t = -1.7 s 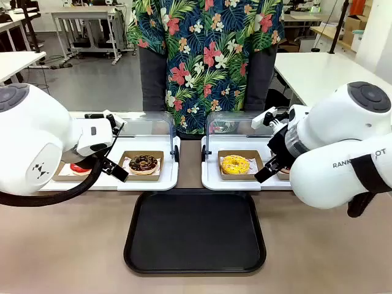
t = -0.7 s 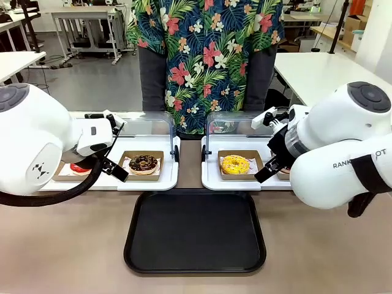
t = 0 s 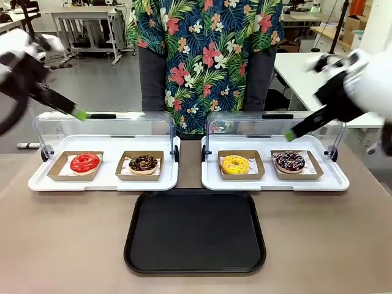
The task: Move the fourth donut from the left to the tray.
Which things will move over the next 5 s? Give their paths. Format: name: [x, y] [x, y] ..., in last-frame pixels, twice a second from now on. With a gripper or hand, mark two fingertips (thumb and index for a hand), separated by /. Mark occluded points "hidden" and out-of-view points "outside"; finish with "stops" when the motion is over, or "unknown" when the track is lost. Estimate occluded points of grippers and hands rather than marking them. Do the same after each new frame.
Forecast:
left gripper: [83, 120]/[87, 115] [63, 116]/[66, 111] [42, 112]/[46, 107] outside outside outside outside outside outside outside outside
right gripper: [288, 140]/[285, 135] [323, 130]/[320, 124] [358, 120]/[355, 113] outside outside outside outside outside outside outside outside

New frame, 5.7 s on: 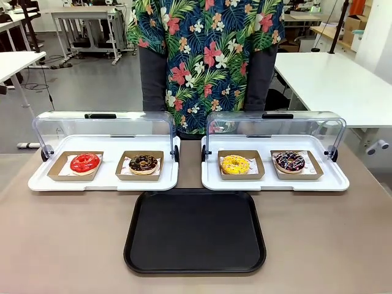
hand on the left: [167, 135]/[162, 142] [167, 135]/[162, 142] [167, 135]/[162, 142] [167, 135]/[162, 142] [167, 135]/[162, 142] [167, 135]/[162, 142] [167, 135]/[162, 142] [167, 135]/[162, 142] [166, 135]/[161, 143] [162, 136]/[157, 144] [152, 137]/[147, 144]
hand on the right: [240, 135]/[244, 142] [240, 135]/[244, 142] [240, 135]/[244, 142] [240, 135]/[244, 142] [241, 135]/[245, 142] [241, 135]/[245, 142] [239, 124]/[243, 132] [259, 107]/[262, 116] [309, 100]/[310, 117] [300, 101]/[304, 117] [300, 101]/[304, 117]

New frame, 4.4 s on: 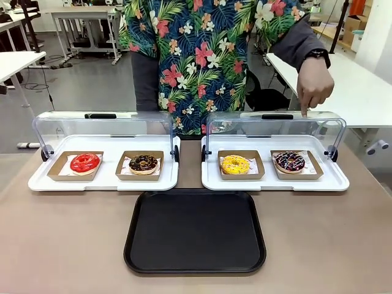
right gripper: outside outside outside outside [371, 124]/[367, 108] [357, 148]/[351, 126] [344, 168]/[336, 142] [332, 173]/[324, 147] [321, 178]/[314, 152] [318, 179]/[312, 155] [316, 180]/[309, 158]
hand on the left: [164, 136]/[159, 143] [154, 137]/[149, 144] [145, 138]/[140, 145] [153, 137]/[149, 144] [162, 136]/[157, 143] [164, 136]/[159, 143] stops

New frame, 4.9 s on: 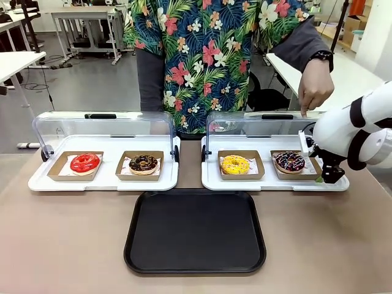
chocolate donut with white drizzle in a cardboard box: [296, 165] [295, 164] [294, 164] [293, 164] [293, 160] [291, 157] [289, 154] [278, 152] [264, 156] [240, 164] [212, 173]
right gripper: [316, 181]/[309, 157] [315, 180]/[309, 161] [313, 179]/[309, 166] [312, 178]/[309, 170] [312, 174]/[309, 167] [310, 173]/[308, 166] [307, 171]/[308, 164] [295, 171]/[297, 163] [282, 175]/[285, 167] [258, 185]/[260, 177] [230, 195]/[232, 187]
hand on the right: [301, 102]/[304, 117] [300, 102]/[304, 117] [300, 102]/[304, 117] [300, 102]/[304, 117] [274, 83]/[273, 92] [257, 106]/[258, 115] [240, 130]/[244, 137] [239, 135]/[243, 142] [240, 135]/[244, 142] outside outside

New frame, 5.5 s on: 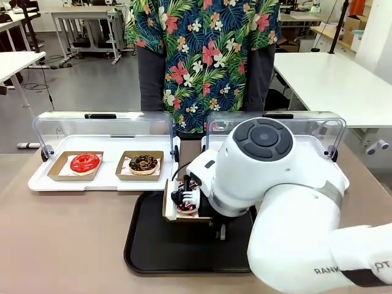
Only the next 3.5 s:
chocolate donut with white drizzle in a cardboard box: [188, 200] [187, 209] [185, 219] [185, 222] stops
right gripper: [210, 225]/[211, 216] [209, 233]/[209, 225] [208, 242]/[208, 234] [207, 246]/[207, 234] [206, 247]/[206, 225] [205, 245]/[205, 214] [207, 243]/[206, 209] [208, 244]/[206, 211]

